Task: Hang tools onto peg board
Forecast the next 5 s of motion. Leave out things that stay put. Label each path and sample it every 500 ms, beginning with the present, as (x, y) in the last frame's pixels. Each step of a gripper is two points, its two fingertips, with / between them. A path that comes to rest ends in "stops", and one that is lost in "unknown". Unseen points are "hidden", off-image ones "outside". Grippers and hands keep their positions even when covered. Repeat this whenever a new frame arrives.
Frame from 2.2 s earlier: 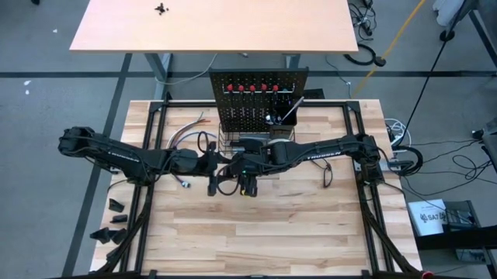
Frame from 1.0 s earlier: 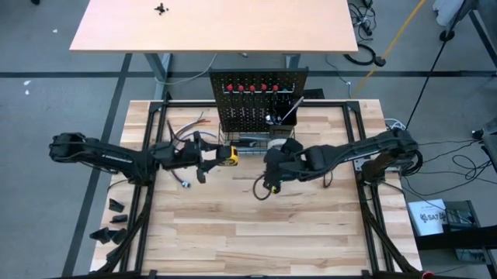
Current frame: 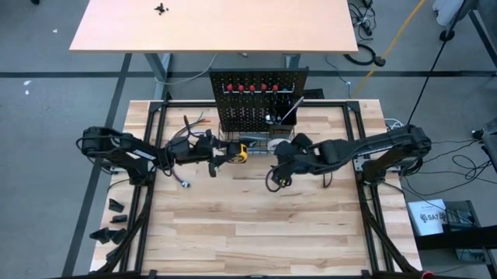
robot's right gripper: (271, 166)/(281, 150) (293, 141)/(305, 127) (315, 120)/(326, 110) (309, 112)/(319, 103) (303, 98)/(311, 87) (304, 93)/(311, 81) stops

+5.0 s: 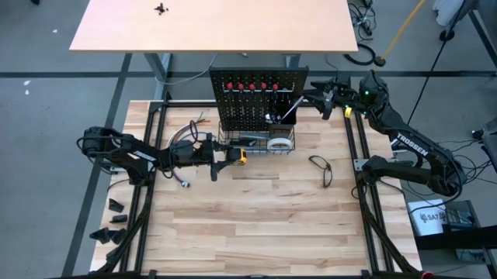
robot's left gripper: (234, 148)/(236, 160) (234, 149)/(236, 161) (233, 147)/(236, 160) (229, 142)/(231, 159) (223, 136)/(225, 155) (222, 135)/(225, 154) (222, 136)/(225, 155) (223, 138)/(225, 157) (223, 139)/(225, 158) (223, 139)/(225, 158) (222, 142)/(223, 161)
robot's right gripper: (304, 95)/(310, 83) (304, 95)/(310, 83) (304, 95)/(309, 84) (304, 97)/(309, 85) (310, 104)/(311, 87) (327, 161)/(338, 152) (326, 167)/(339, 162) (326, 174)/(338, 167) (328, 173)/(337, 168) (330, 172)/(336, 169) (333, 174)/(334, 173)

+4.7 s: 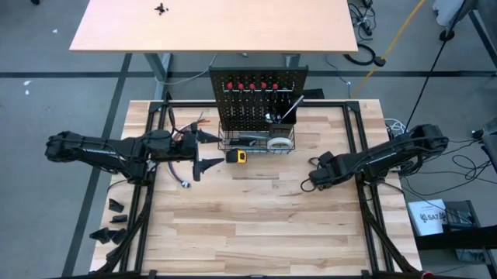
coiled black cable: (321, 171) (313, 170) (280, 166) (244, 162) (233, 148) (236, 136) (237, 134) (238, 134) (238, 134) hidden hidden
robot's left gripper: (223, 141)/(225, 159) (217, 138)/(218, 157) (202, 135)/(202, 152) (198, 138)/(197, 154) (197, 139)/(195, 156) stops
robot's right gripper: (331, 174)/(335, 171) (334, 171)/(335, 170) (297, 161)/(298, 161) (253, 155)/(253, 154) (245, 134)/(246, 134) (249, 125)/(249, 124) (250, 125)/(250, 125) (250, 126)/(252, 123) (249, 129)/(252, 123) (247, 135)/(252, 127) (244, 130)/(248, 122)

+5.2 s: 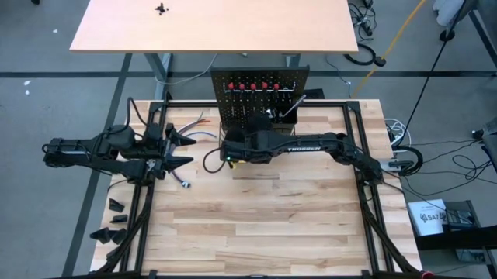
robot's left gripper: (197, 142)/(194, 159) (197, 142)/(194, 158) (180, 118)/(178, 138) (156, 105)/(158, 122) (161, 107)/(165, 123) (177, 117)/(181, 132) (189, 132)/(192, 144) (195, 140)/(198, 151) (199, 144)/(202, 155) (195, 143)/(199, 153) (193, 144)/(198, 155)
robot's right gripper: (243, 129)/(247, 121) (235, 139)/(239, 130) (246, 139)/(250, 128) (299, 132)/(300, 119) (334, 131)/(334, 119) (321, 146)/(321, 136) (309, 160)/(308, 152) (309, 166)/(308, 158) (310, 168)/(308, 161) (313, 167)/(311, 160) (314, 166)/(313, 158)

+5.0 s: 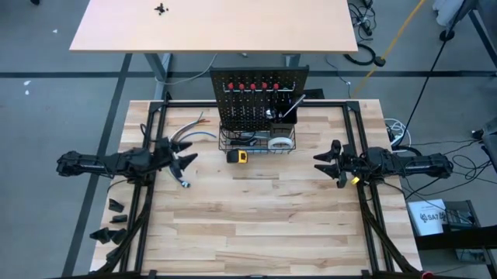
robot's left gripper: (193, 144)/(198, 155) (196, 149)/(200, 161) stops

